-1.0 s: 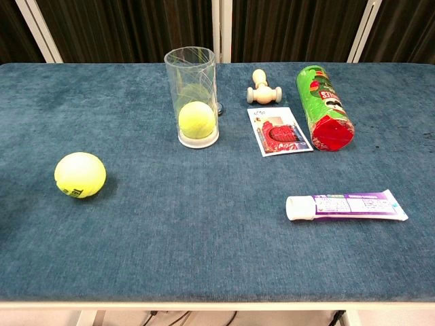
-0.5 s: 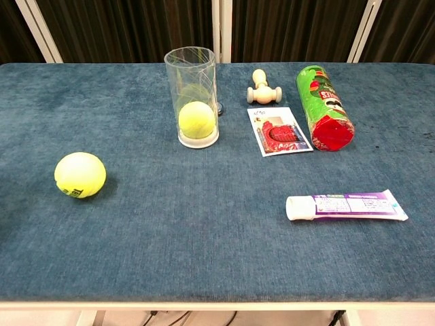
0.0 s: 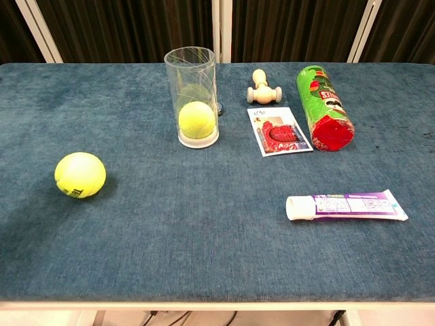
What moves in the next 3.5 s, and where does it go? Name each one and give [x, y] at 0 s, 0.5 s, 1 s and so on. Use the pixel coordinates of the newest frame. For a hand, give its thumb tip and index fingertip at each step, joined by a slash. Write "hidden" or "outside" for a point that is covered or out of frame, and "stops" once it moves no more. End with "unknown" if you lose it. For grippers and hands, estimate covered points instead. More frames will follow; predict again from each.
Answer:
yellow tennis ball: [80, 175] [80, 175] [79, 172] [71, 151] [101, 35] [183, 13] [190, 43] [196, 82]
five-fingered robot hand: outside [66, 224]/[111, 143] [76, 209]/[110, 149] [81, 179]/[97, 138] [116, 68]/[121, 17] [196, 42]/[193, 2] [195, 54]/[184, 10] [192, 60]/[169, 12]

